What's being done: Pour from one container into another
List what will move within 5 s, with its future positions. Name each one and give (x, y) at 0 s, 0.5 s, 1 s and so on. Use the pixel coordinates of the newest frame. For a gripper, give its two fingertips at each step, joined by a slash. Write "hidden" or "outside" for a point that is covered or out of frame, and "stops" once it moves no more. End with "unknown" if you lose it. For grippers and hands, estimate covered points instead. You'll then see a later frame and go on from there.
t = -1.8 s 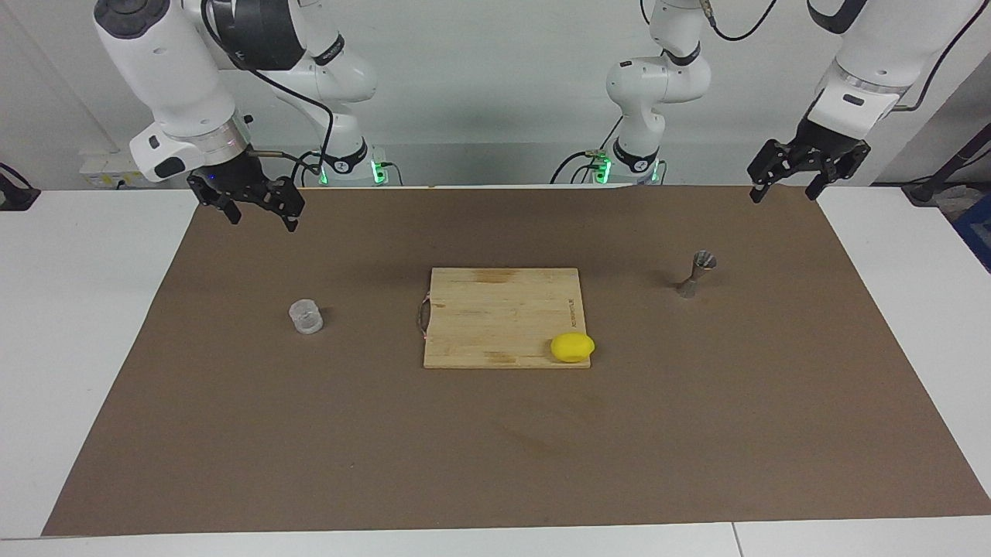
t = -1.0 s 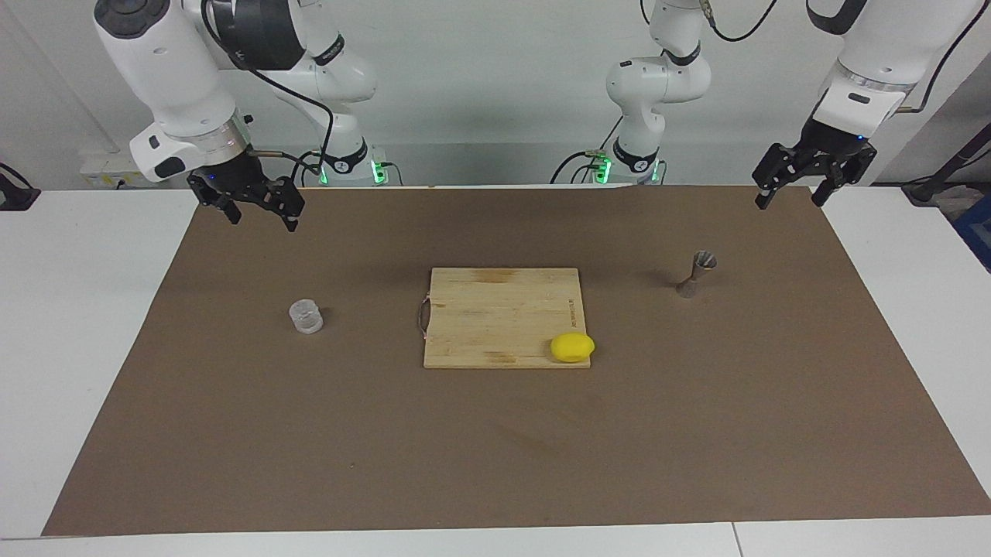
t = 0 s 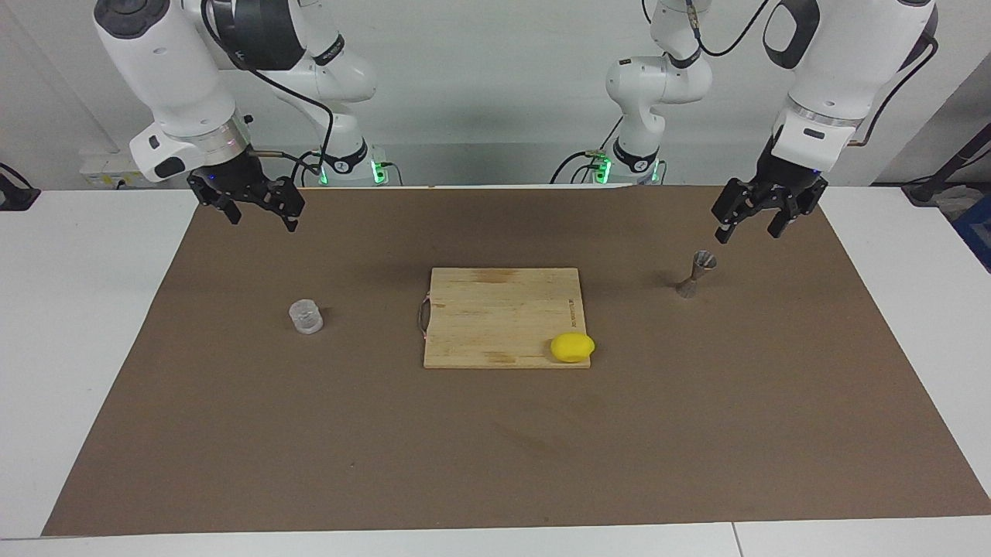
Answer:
robot's left gripper: (724, 238)/(773, 233) (688, 235)/(738, 233) (650, 229)/(702, 230) (689, 222)/(739, 235) (721, 214)/(761, 241) (727, 226)/(756, 262) (728, 228)/(749, 270) (748, 223)/(767, 264) (756, 235)/(780, 271) (732, 252)/(753, 286) (713, 255)/(731, 290)

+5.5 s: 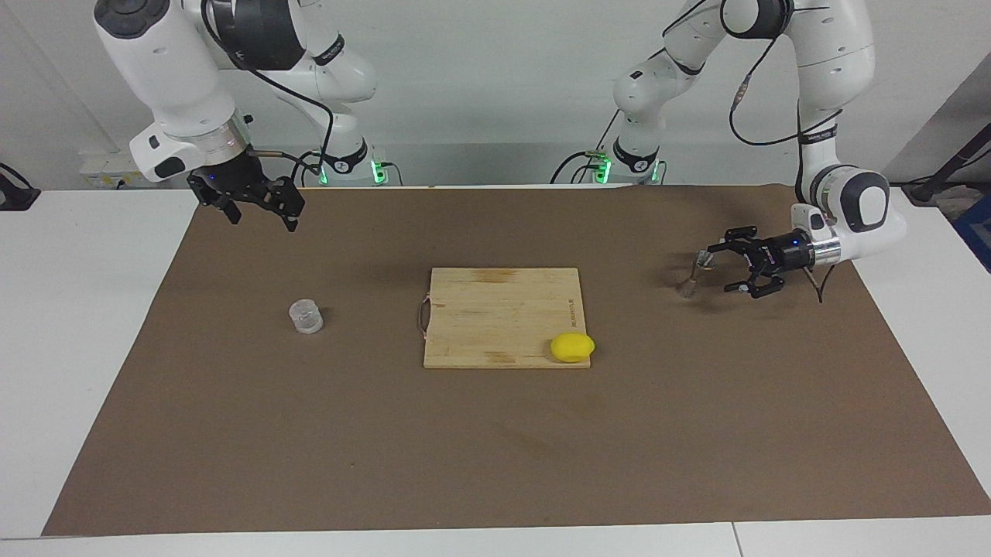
metal jigger: (697, 274) (697, 274) (697, 274) (697, 275) (697, 275) (694, 274) (690, 271) (676, 268) (653, 268) (611, 274) (554, 280)
robot's left gripper: (709, 252)/(726, 287) (705, 250)/(720, 285) (702, 250)/(716, 286) (702, 254)/(714, 283) (701, 255)/(712, 281) (700, 256)/(709, 278) (697, 251)/(704, 271) (680, 247)/(685, 266) (659, 246)/(663, 265) (622, 249)/(625, 268) (557, 256)/(561, 275)

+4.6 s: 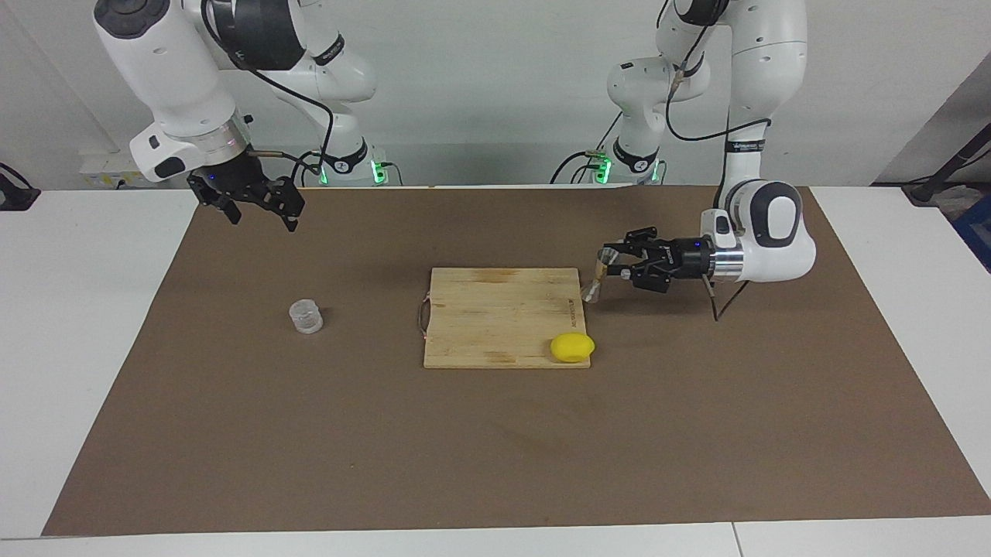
metal jigger: (601, 275) (541, 282) (498, 289) (489, 299) (483, 305) stops
small clear cup: (307, 316) (307, 316) (307, 316) (307, 316) (307, 316) (307, 316) (307, 316) (307, 316) (311, 314) (317, 311) (367, 298)
robot's left gripper: (605, 250)/(608, 270) (544, 257)/(548, 276) (494, 267)/(502, 286) (480, 275)/(490, 292) (476, 281)/(487, 299) (476, 285)/(487, 303) (479, 289)/(491, 307) (493, 287)/(516, 318) (539, 295)/(562, 326) (582, 288)/(603, 318) (650, 273)/(672, 301)
robot's right gripper: (239, 220)/(291, 227) (239, 220)/(291, 227) (239, 220)/(291, 227) (246, 225)/(288, 240) (261, 248)/(278, 278) (272, 293)/(272, 329) (283, 298)/(279, 332) (302, 304)/(298, 337) (310, 306)/(307, 334) (319, 310)/(317, 329) (371, 295)/(368, 315)

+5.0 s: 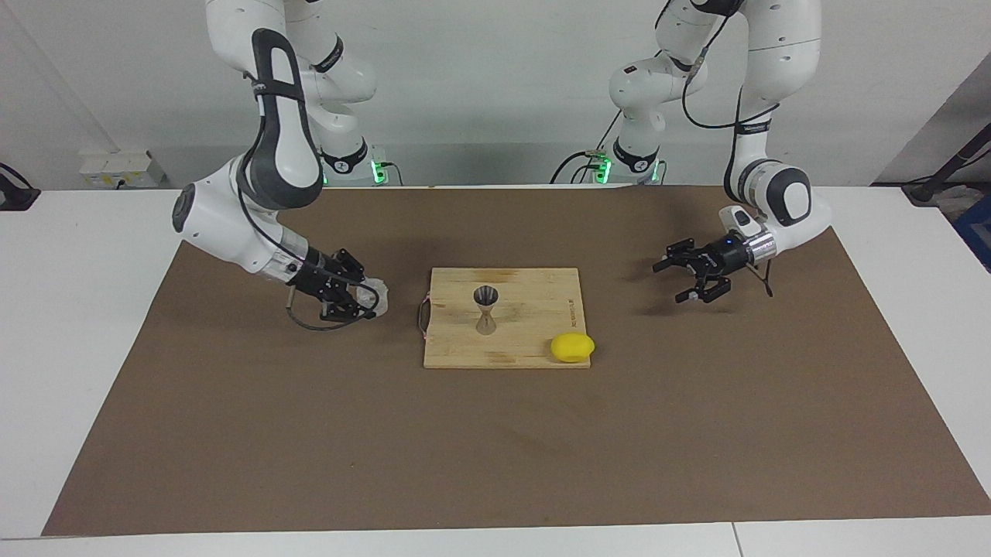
small clear cup: (372, 297) (430, 288) (443, 298) (454, 295) (464, 292) (465, 290) (465, 289) (465, 288) (465, 288) (460, 290) (450, 295)
robot's left gripper: (656, 272)/(678, 299) (727, 253)/(748, 281) (778, 216)/(805, 247) (782, 187)/(813, 226) (746, 171)/(782, 210) (734, 165)/(783, 192) (746, 175)/(799, 183) (756, 184)/(805, 181) (753, 184)/(802, 181) (768, 187)/(820, 183) (770, 197)/(822, 194)
robot's right gripper: (377, 294)/(374, 315) (430, 289)/(426, 310) (437, 300)/(433, 321) (455, 297)/(454, 316) (455, 291)/(459, 309) (453, 291)/(460, 308) (453, 292)/(462, 308) (451, 291)/(462, 306) (452, 290)/(462, 305) (449, 290)/(455, 308) (445, 294)/(447, 314)

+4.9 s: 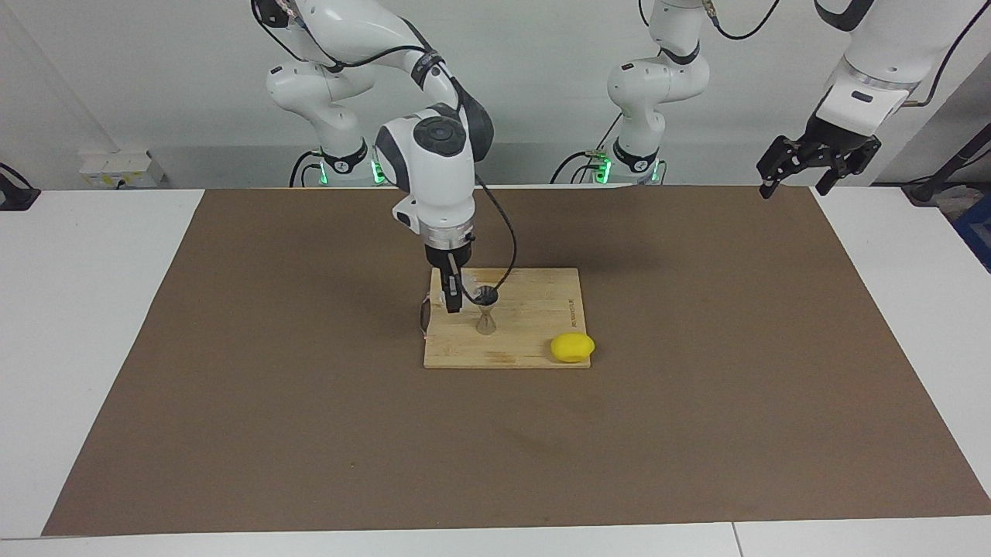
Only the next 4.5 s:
small clear cup: (460, 291) (409, 309) (347, 312) (316, 315) stops
robot's right gripper: (449, 292)/(452, 311) (406, 306)/(405, 328) (338, 307)/(337, 328) (318, 312)/(316, 332) (315, 308)/(312, 338) (294, 293)/(297, 325) (302, 288)/(333, 307) (266, 269)/(312, 279) (228, 223)/(281, 233) (233, 222)/(287, 229)

